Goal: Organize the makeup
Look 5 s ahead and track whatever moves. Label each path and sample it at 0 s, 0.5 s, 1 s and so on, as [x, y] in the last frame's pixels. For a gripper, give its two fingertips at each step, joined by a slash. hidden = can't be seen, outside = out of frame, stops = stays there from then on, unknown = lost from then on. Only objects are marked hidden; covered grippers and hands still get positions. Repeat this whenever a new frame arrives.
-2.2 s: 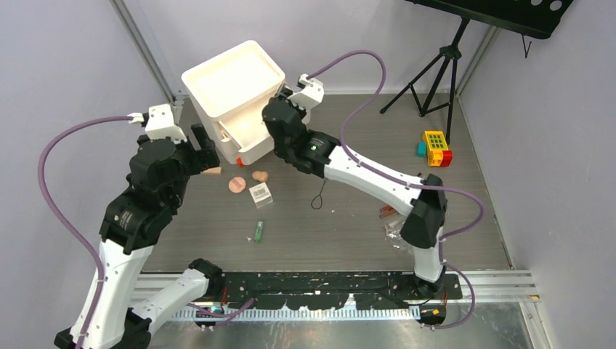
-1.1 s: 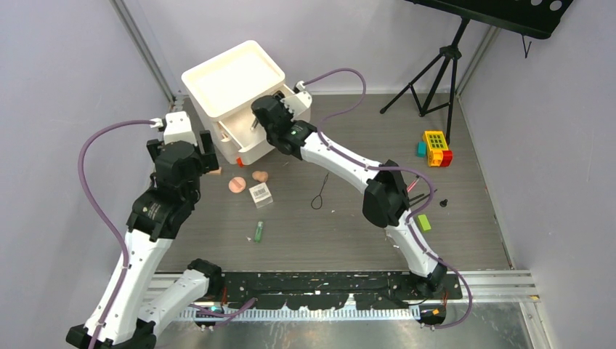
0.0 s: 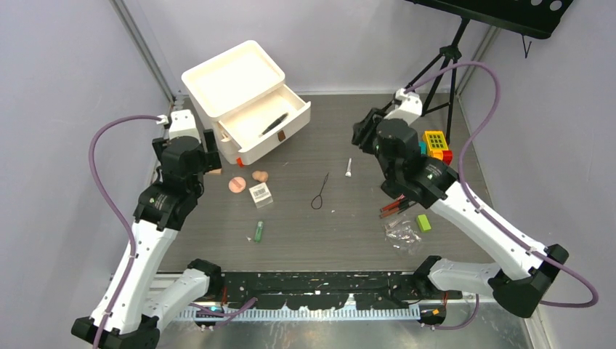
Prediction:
robot's right gripper: [355, 125]/[369, 129] [360, 168]/[376, 170] [351, 181]/[367, 183] [343, 179]/[363, 180] [353, 178]/[373, 180] [382, 184]/[401, 191] [390, 194]/[407, 206] [391, 202]/[403, 210] [393, 206]/[401, 213] stops

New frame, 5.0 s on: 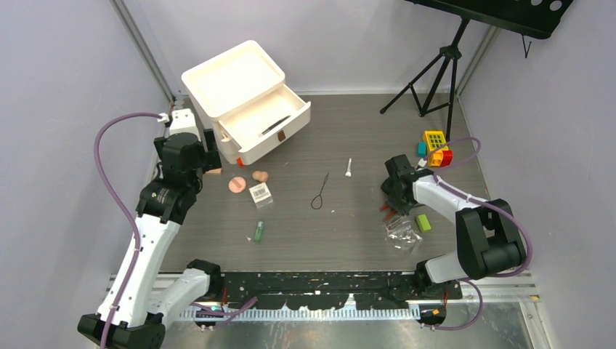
red lip gloss tube: [394, 213] [393, 209] [367, 172] [306, 118] [270, 110] [258, 122] [259, 132] stops
robot's right gripper: [394, 209]/[398, 212] [400, 202]/[404, 205] [378, 168]/[382, 171] [302, 102]/[305, 104] [268, 104]/[270, 107] [255, 103]/[264, 112] [289, 105]/[300, 110] [391, 149]/[400, 155] [386, 197]/[393, 202] stops

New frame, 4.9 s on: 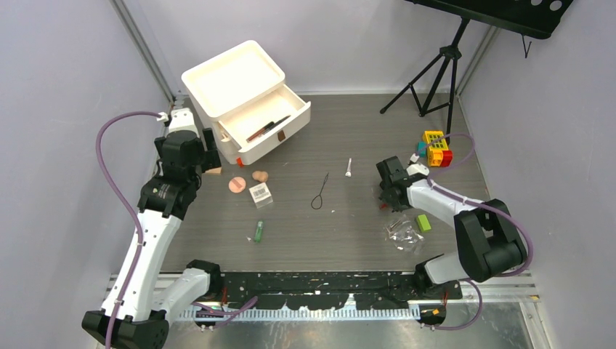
red lip gloss tube: [391, 201] [391, 199] [382, 154] [342, 139] [300, 126] [261, 113] [260, 109] [269, 118] stops
robot's left gripper: [180, 156]/[209, 150] [181, 156]/[210, 150] [181, 156]/[210, 150] [181, 156]/[210, 150] [181, 156]/[210, 150] [182, 156]/[210, 150] [182, 156]/[211, 150] [182, 156]/[211, 150] [186, 157]/[215, 152] [187, 160]/[215, 153] [254, 153]/[283, 157]
robot's right gripper: [388, 201]/[393, 204] [390, 200]/[393, 202] [387, 153]/[390, 155] [303, 111]/[306, 113] [269, 108]/[272, 110] [264, 106]/[270, 111] [299, 104]/[307, 108] [402, 148]/[410, 155] [392, 161]/[408, 172] [391, 147]/[407, 158] [390, 153]/[406, 163]

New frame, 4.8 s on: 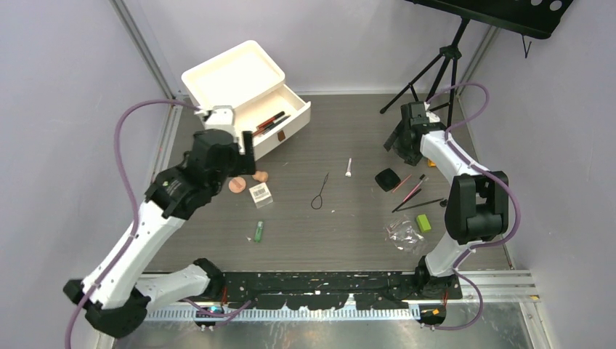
green tube: [259, 230] [259, 230] [259, 230] [259, 230] [262, 230] [268, 229] hidden hidden hidden [275, 119] [276, 120]
robot's left gripper: [224, 154]/[253, 154] [278, 168]/[304, 174] [240, 222]/[265, 223] [244, 228]/[266, 227] [259, 228]/[269, 227] [266, 227]/[271, 227] [282, 172]/[287, 174] [284, 114]/[290, 118] [273, 113]/[280, 119] [264, 100]/[282, 116] [258, 85]/[285, 97]
robot's right gripper: [390, 150]/[406, 161] [387, 162]/[402, 171] stops

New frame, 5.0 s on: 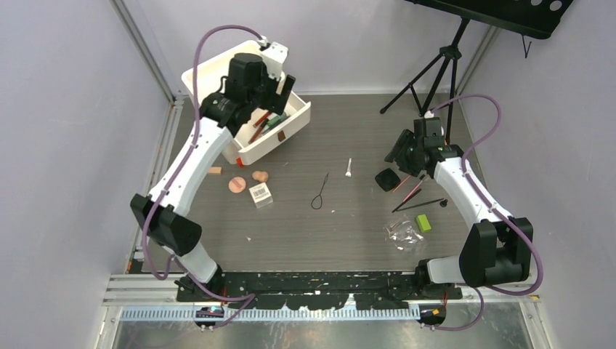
black square compact: [387, 179] [387, 179] [387, 179] [387, 179] [387, 179] [374, 186] [369, 189] stops
lime green block: [423, 223] [423, 223] [423, 223] [423, 223] [423, 223] [423, 223] [423, 223] [420, 222] [414, 222] stops
robot's left gripper: [259, 85]/[285, 98] [277, 120]/[306, 129] [276, 150]/[303, 157] [284, 150]/[309, 157] [286, 152]/[311, 160] stops
robot's right gripper: [387, 159]/[400, 168] [387, 160]/[401, 169] [387, 166]/[402, 175] [388, 162]/[404, 171] [384, 161]/[399, 170] [369, 169]/[383, 177] [407, 165]/[423, 178] [432, 199]/[448, 217] [413, 206]/[428, 225] [389, 208]/[405, 224] [411, 192]/[428, 210]

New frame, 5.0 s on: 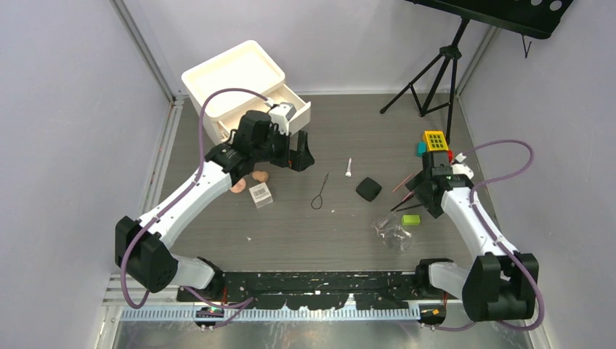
robot's left gripper: [289, 153]/[314, 160] [289, 153]/[313, 160] [288, 153]/[313, 160] [281, 149]/[307, 156] [272, 138]/[300, 145] [229, 92]/[262, 92] [204, 60]/[232, 53] [191, 43]/[215, 34] [197, 50]/[220, 42] [201, 55]/[222, 48] [200, 51]/[222, 47]
robot's right gripper: [413, 192]/[430, 210] [410, 191]/[426, 209] [403, 180]/[418, 198] [404, 176]/[419, 193] [389, 174]/[405, 188] [355, 168]/[372, 177] [333, 154]/[350, 161] [310, 154]/[327, 159] [299, 147]/[316, 151] [288, 134]/[303, 139] [273, 130]/[289, 135]

